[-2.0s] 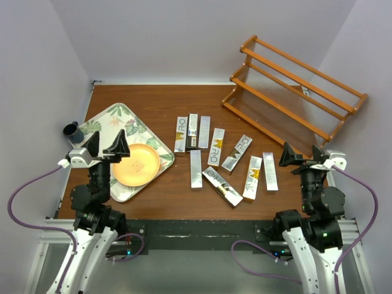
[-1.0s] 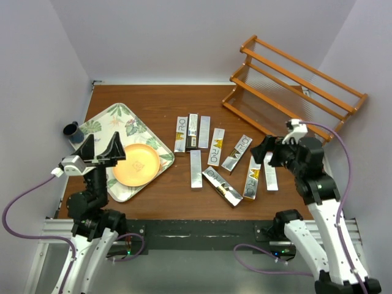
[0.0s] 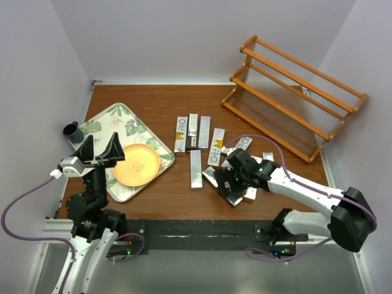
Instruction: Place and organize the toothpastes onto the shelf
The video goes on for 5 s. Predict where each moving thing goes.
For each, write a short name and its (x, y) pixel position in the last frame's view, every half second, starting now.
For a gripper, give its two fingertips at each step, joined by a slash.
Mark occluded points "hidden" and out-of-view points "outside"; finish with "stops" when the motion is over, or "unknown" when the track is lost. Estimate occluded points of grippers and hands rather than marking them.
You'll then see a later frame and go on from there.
silver and black toothpaste box: (222, 186) (222, 186) (222, 186) (222, 186) (221, 184) (219, 178) (219, 166) (224, 137) (230, 117) (235, 108) (238, 104)
robot's right gripper: (220, 194)/(238, 186) (218, 208)/(235, 198) (218, 202)/(233, 194) (220, 202)/(234, 196) (222, 204)/(235, 198) (225, 207)/(235, 202) (219, 185)/(229, 179) (222, 148)/(233, 146) (226, 131)/(236, 132) (232, 116)/(241, 120) (233, 109)/(242, 113)

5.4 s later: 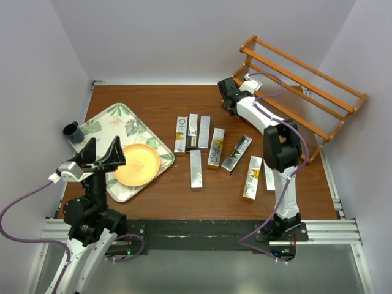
robot's right gripper: (236, 107)/(245, 112) (238, 107)/(246, 112) (239, 108)/(246, 113) (237, 106)/(247, 113) (238, 110)/(247, 116) (239, 110)/(247, 116) (240, 108)/(248, 113) (240, 106)/(248, 111) (241, 100)/(249, 105) (241, 100)/(249, 104) (241, 95)/(249, 100)

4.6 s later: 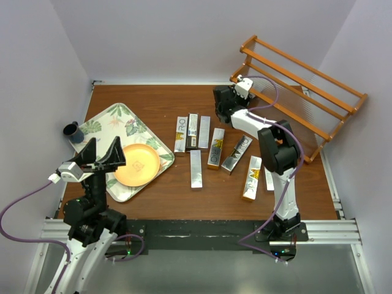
silver and black toothpaste box: (243, 102) (244, 102) (246, 102) (249, 101) (250, 102) stops
robot's left gripper: (94, 137)/(117, 136) (94, 137)/(117, 136) (94, 137)/(117, 136) (94, 137)/(117, 136) (94, 137)/(117, 136) (94, 137)/(117, 136) (94, 137)/(117, 136) (95, 137)/(118, 136) (101, 135)/(124, 134) (105, 134)/(128, 134) (105, 134)/(129, 134)
robot's right gripper: (241, 98)/(249, 103) (241, 95)/(249, 100) (243, 99)/(251, 104) (242, 101)/(250, 106) (241, 106)/(248, 110) (241, 106)/(249, 111) (236, 107)/(252, 116) (232, 110)/(251, 118) (222, 148)/(242, 153) (225, 159)/(243, 166) (223, 166)/(235, 170)

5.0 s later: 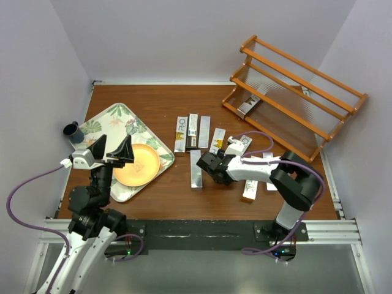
silver and black toothpaste box: (236, 154) (236, 154) (236, 149) (247, 136) (262, 123) (266, 118) (269, 115) stops
robot's right gripper: (223, 166)/(235, 170) (224, 168)/(234, 172) (226, 164)/(236, 167) (234, 147)/(244, 151) (249, 133)/(258, 138) (254, 127)/(263, 131) (254, 123)/(263, 127) (257, 120)/(265, 124) (257, 121)/(266, 126) (257, 125)/(267, 130) (254, 120)/(271, 129)

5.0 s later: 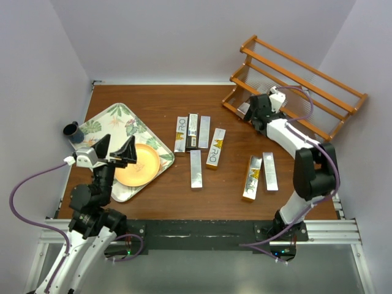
robot's left gripper: (109, 134)/(133, 135) (129, 128)/(152, 130) (145, 121)/(167, 123) (172, 113)/(192, 115) (186, 125)/(203, 127) (187, 127)/(203, 128) (185, 125)/(201, 126) (184, 123)/(201, 123) (186, 118)/(200, 119) (188, 124)/(197, 124) (186, 120)/(196, 120)
robot's right gripper: (253, 118)/(271, 127) (247, 125)/(267, 132) (225, 137)/(244, 139) (231, 142)/(251, 144) (235, 145)/(256, 147) stops

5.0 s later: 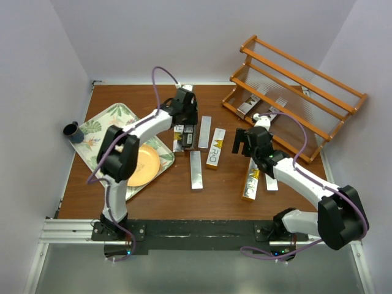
black and silver toothpaste box with barcode: (189, 129) (188, 119) (186, 124) (185, 127) (186, 128) (192, 127) (206, 132) (227, 137) (227, 137) (222, 136) (218, 135)
robot's left gripper: (186, 120)/(196, 120) (181, 112)/(187, 111) (184, 116)/(186, 115) (185, 117)/(186, 116) (186, 118)/(187, 116) (186, 118)/(188, 118) (167, 111)/(179, 112) (154, 118)/(172, 117) (168, 125)/(183, 123) (197, 131)/(210, 128) (210, 136)/(222, 133)
robot's right gripper: (236, 145)/(256, 147) (223, 144)/(241, 143) (201, 141)/(210, 138) (190, 145)/(193, 141) (183, 150)/(184, 147) (183, 153)/(184, 151) (204, 151)/(212, 148) (225, 157)/(235, 153) (226, 156)/(235, 152) (220, 156)/(229, 152) (216, 157)/(225, 153)

